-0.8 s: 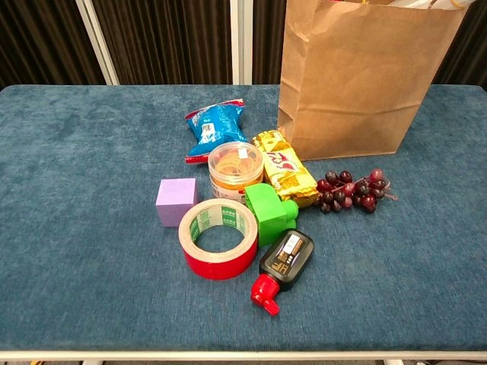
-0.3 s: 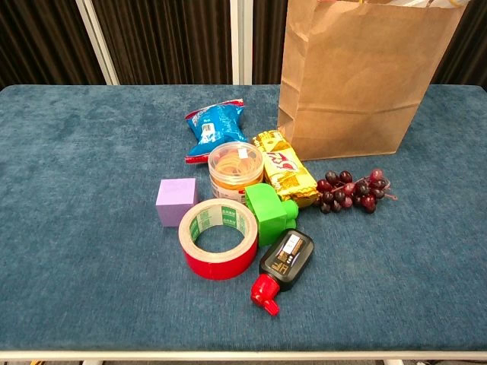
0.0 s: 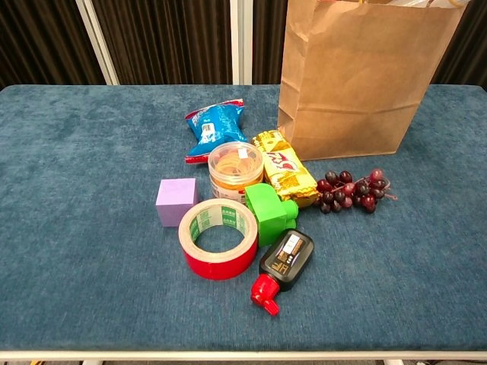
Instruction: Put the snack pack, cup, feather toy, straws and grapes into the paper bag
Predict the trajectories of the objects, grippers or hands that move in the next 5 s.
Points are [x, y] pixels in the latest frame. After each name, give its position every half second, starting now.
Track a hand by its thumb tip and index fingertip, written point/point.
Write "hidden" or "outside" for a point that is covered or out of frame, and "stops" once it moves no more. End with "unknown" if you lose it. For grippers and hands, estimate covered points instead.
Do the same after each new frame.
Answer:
dark red grape bunch: [353, 192] [353, 192] [353, 192] [353, 192] [353, 192] [354, 194] [364, 192] [376, 173] [397, 106] [320, 22] hidden
black and silver robot hand: outside [403, 116]/[353, 30] [414, 202]/[382, 137] [374, 202]/[352, 146] [353, 210]/[336, 159] [344, 213]/[326, 180] [352, 205]/[337, 175] [364, 188]/[352, 154] [380, 126]/[364, 87] [297, 46]/[288, 6] outside

